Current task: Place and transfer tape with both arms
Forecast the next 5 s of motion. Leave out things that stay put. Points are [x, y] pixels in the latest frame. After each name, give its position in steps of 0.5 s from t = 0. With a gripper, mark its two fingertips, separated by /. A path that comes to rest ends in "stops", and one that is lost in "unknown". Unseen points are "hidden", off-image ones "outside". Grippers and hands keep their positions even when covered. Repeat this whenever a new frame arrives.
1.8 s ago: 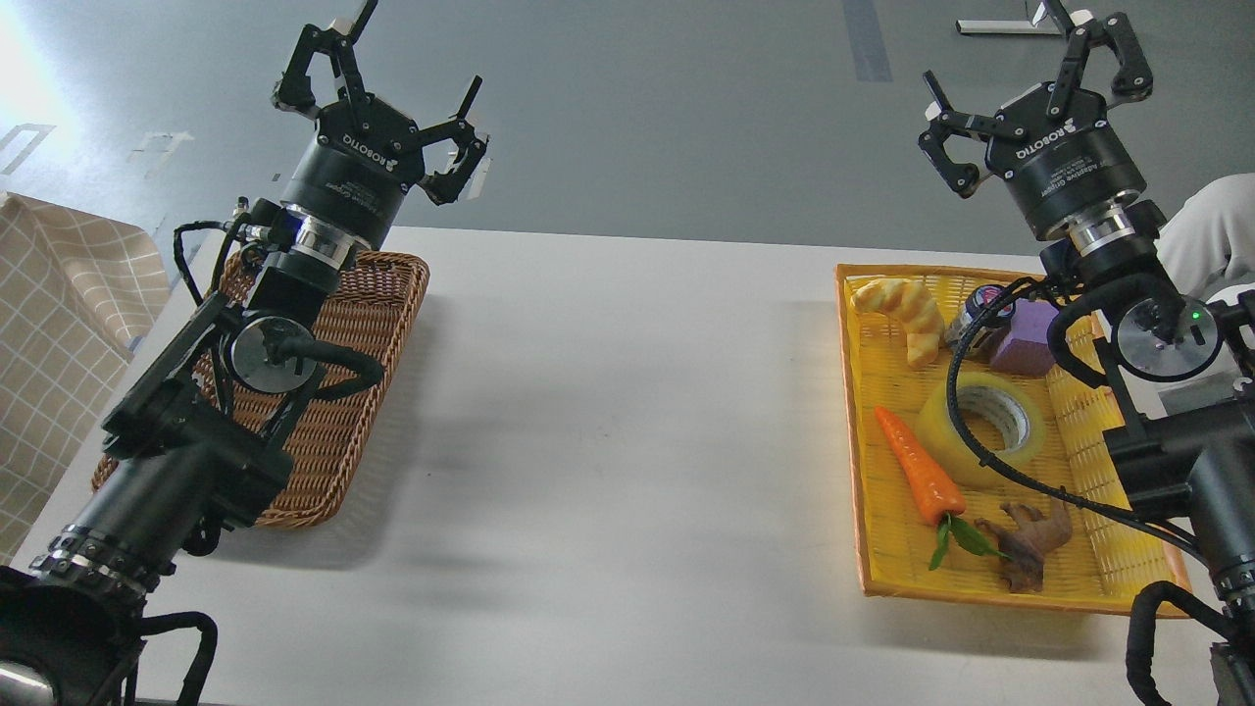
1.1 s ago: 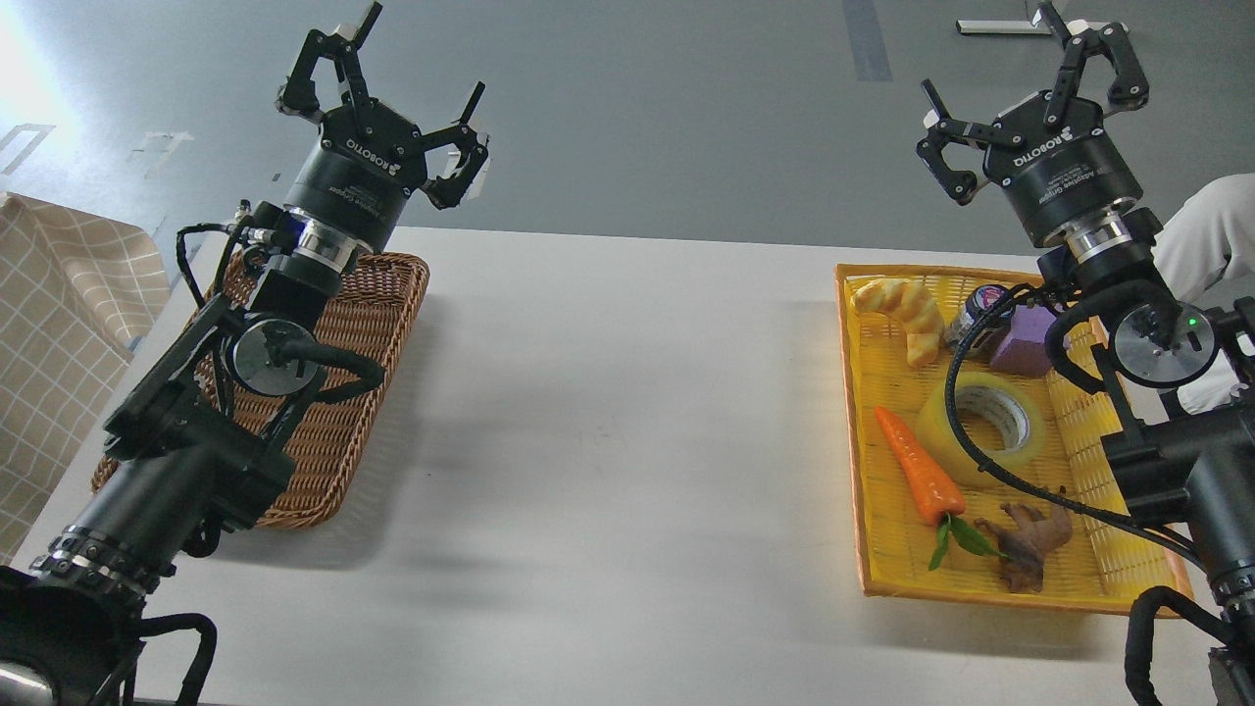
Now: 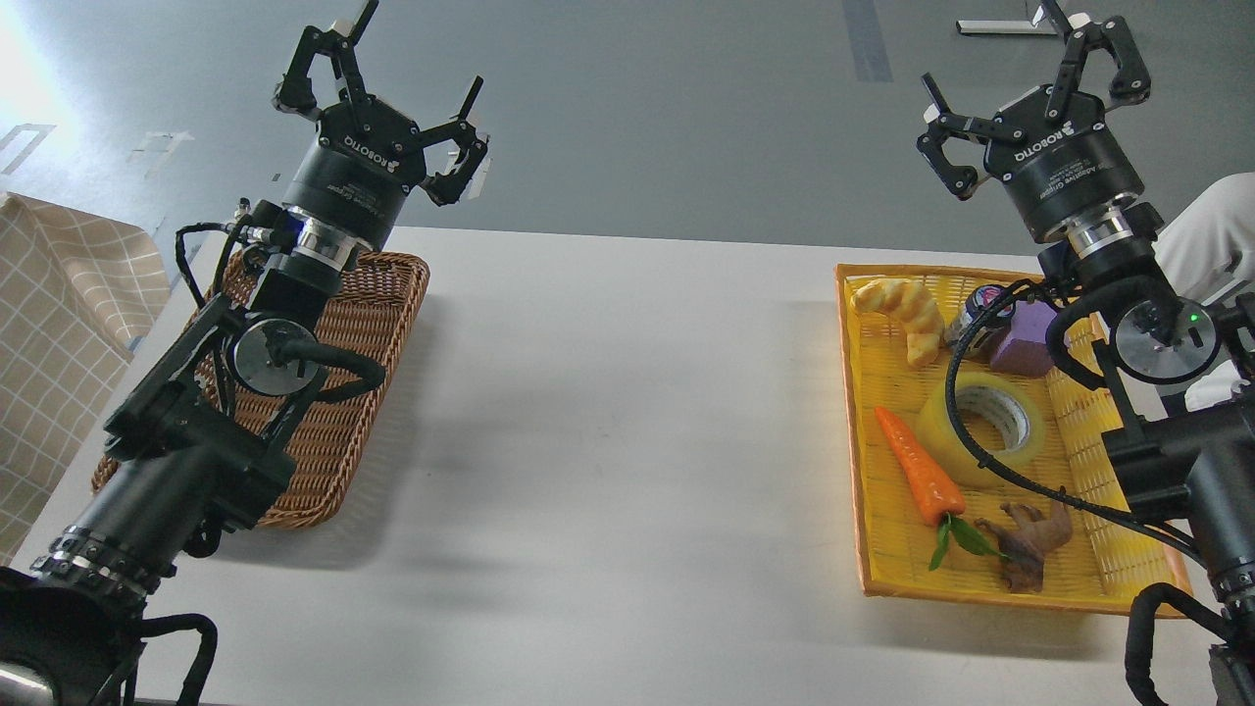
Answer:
robot's right gripper: outside/[936, 70] outside/[936, 70] outside/[936, 65] outside/[936, 66] [1071, 5]/[971, 91] outside/[1038, 92] [1108, 32]/[1108, 116] [1035, 180]/[1097, 214] [1033, 307]/[1116, 311] [1019, 380]/[1101, 377] [999, 410]/[1063, 406]

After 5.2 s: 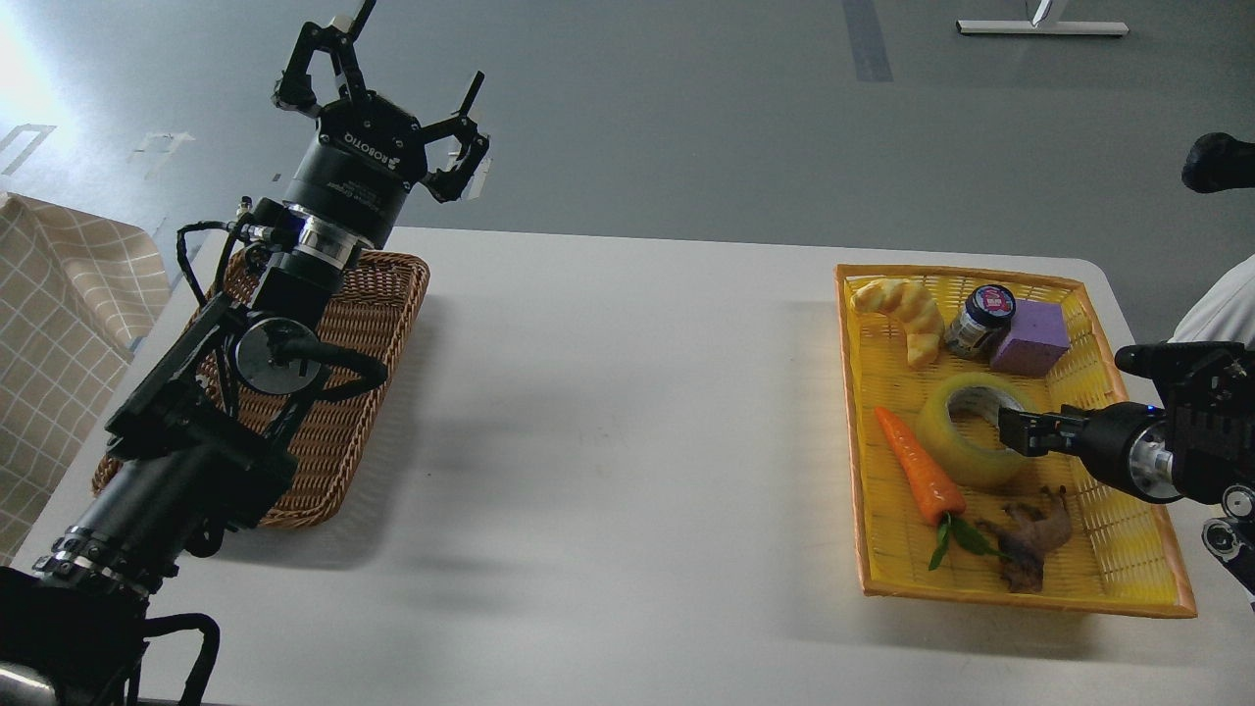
yellow tape roll: [980, 428] [975, 429] [986, 394] [1004, 275] [948, 188] [805, 182] [681, 265] [629, 345] [612, 383] [627, 390] [641, 398]
robot's right gripper: [1001, 416]/[1049, 414] [1008, 417]/[1008, 417] [1009, 394]/[1009, 394] [1050, 272]/[1050, 272] [987, 169]/[987, 169] [858, 159]/[858, 159] [718, 239]/[718, 239] [659, 321]/[659, 321] [642, 360]/[642, 360] [668, 368]/[668, 368] [668, 375]/[668, 375]

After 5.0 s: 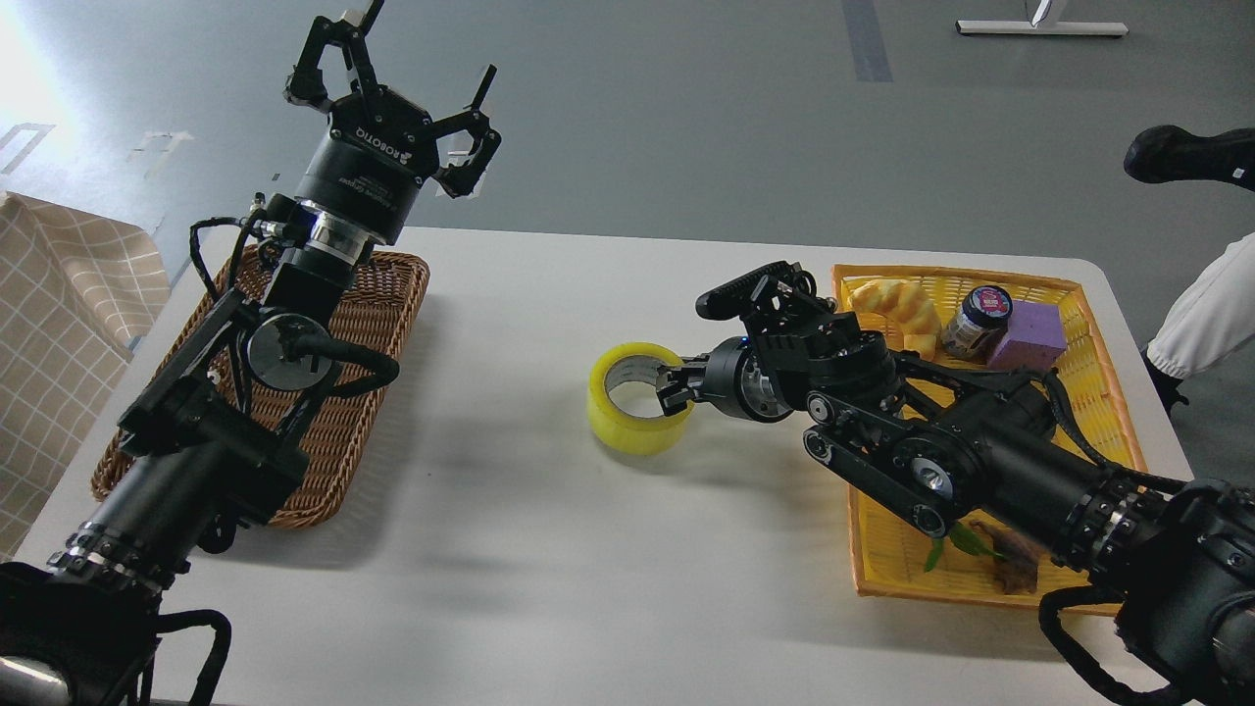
robot's right gripper: [668, 376]/[668, 376] [662, 384]/[675, 377] [644, 395]/[699, 369] [611, 336]/[681, 316] [777, 144]/[832, 176] outside/[998, 65] outside/[1051, 13] outside outside outside outside

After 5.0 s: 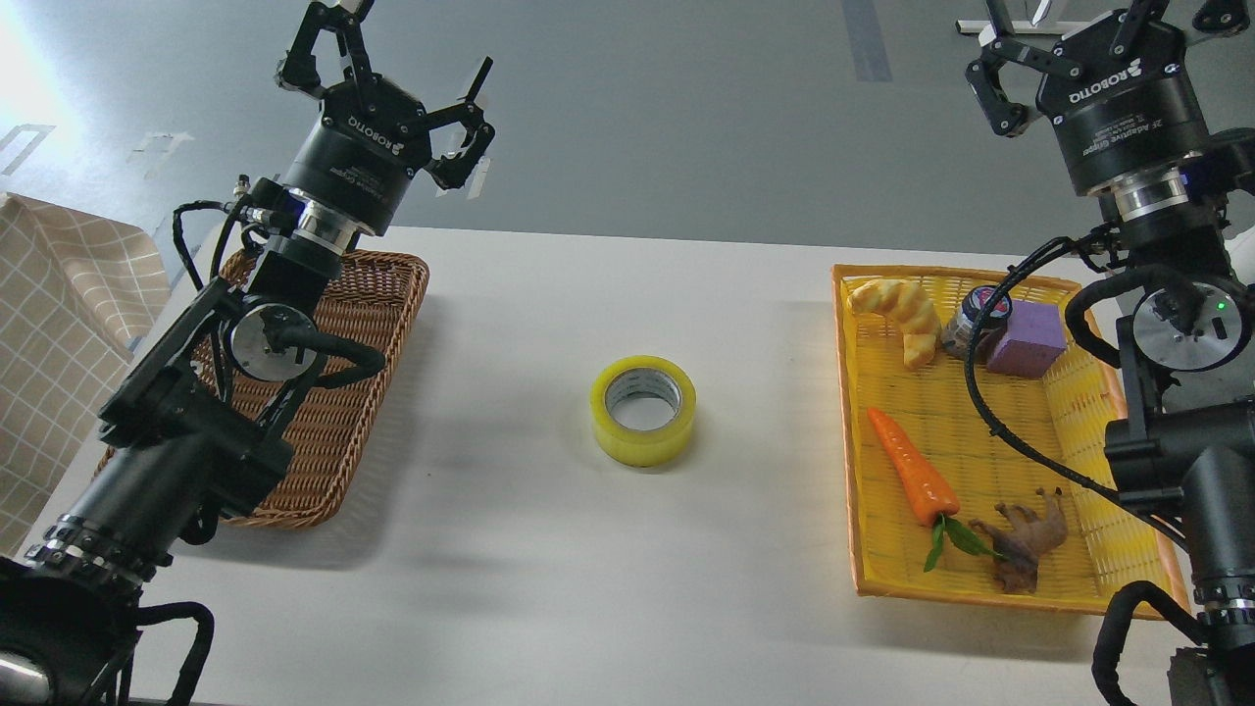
robot's left gripper: outside/[476, 55] outside/[511, 73] [535, 58]/[520, 123] [577, 191]/[524, 201] [582, 287]/[521, 273] [601, 285]/[538, 268] [605, 271]/[541, 254] [599, 277]/[535, 249] [606, 312]/[545, 276] [617, 349]/[558, 309] [652, 355]/[592, 316]
robot's right gripper: outside outside outside outside outside outside/[998, 2] stops

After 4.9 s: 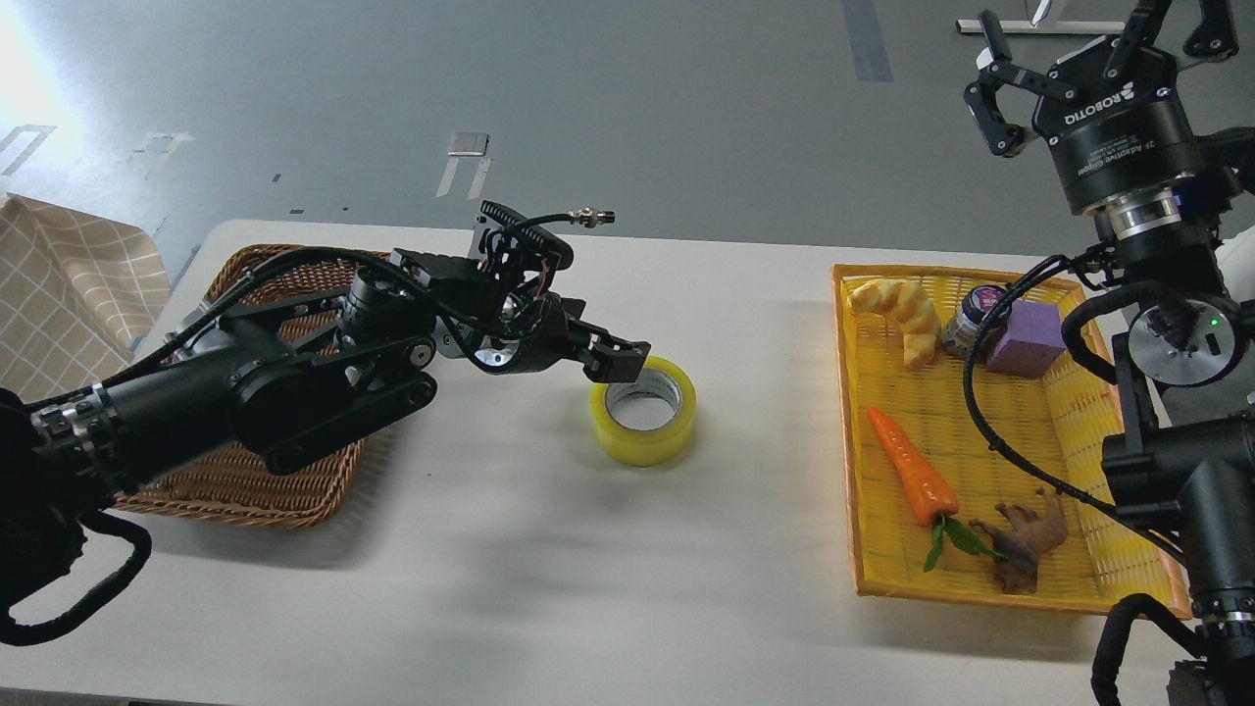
yellow tape roll: [643, 410] [643, 410] [643, 410] [643, 410] [651, 414] [670, 366] [562, 259] [390, 246] [305, 310] [289, 334] [280, 355]
robot's left gripper: [646, 351]/[586, 312] [664, 367]/[604, 331] [654, 372]/[597, 341] [650, 379]/[607, 356] [626, 381]/[626, 381] [642, 337]/[642, 337] [521, 215]/[521, 215] [352, 214]/[352, 214] [268, 284]/[268, 284] [242, 320]/[242, 320] [241, 332]/[241, 332]
robot's right gripper: outside/[998, 4] outside/[998, 6] outside/[998, 8] outside/[997, 14] outside/[998, 14] outside/[999, 12] outside/[999, 8] outside/[990, 13] outside/[976, 15] outside/[970, 19] outside/[967, 21]

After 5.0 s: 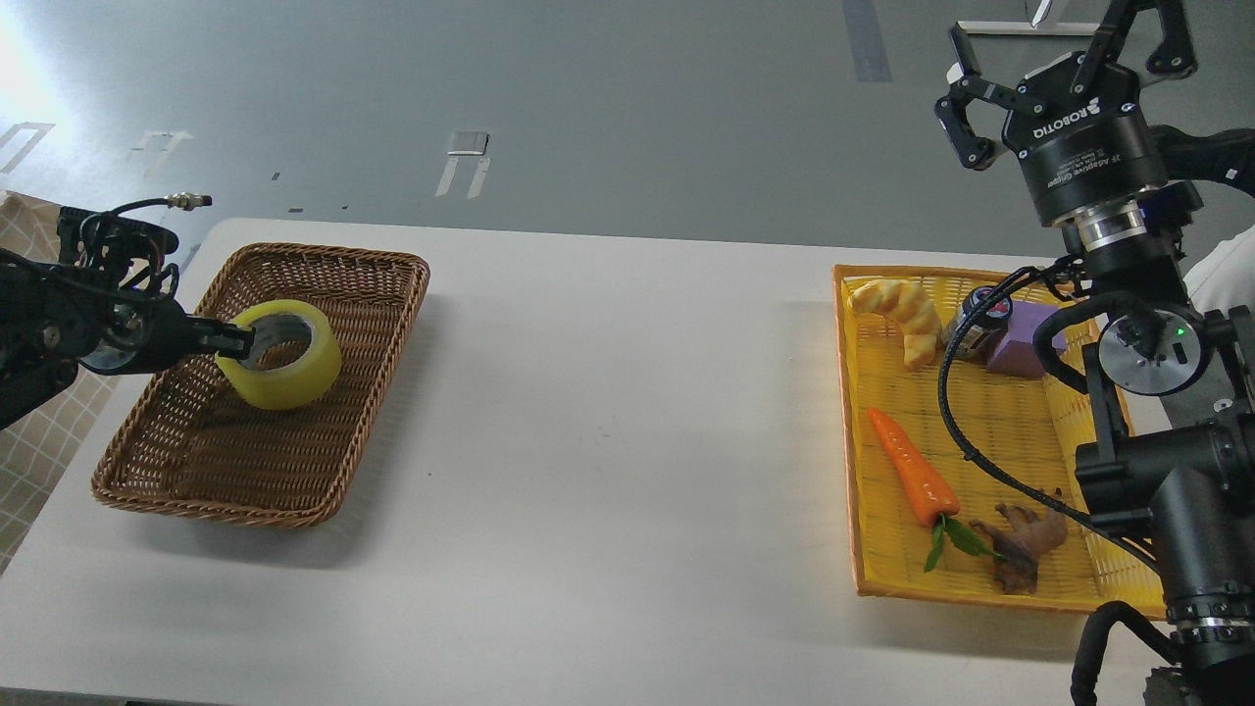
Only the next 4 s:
robot's left gripper: [241, 333]/[241, 333] [238, 340]/[238, 340] [257, 341]/[221, 336] [278, 313]/[228, 309] [387, 47]/[342, 70] outside outside outside outside/[552, 9]
robot's right gripper: outside/[967, 21] outside/[968, 22] outside/[969, 22] outside/[971, 21] outside/[973, 18] outside/[992, 14] outside/[990, 16] outside/[967, 30] outside/[911, 66]

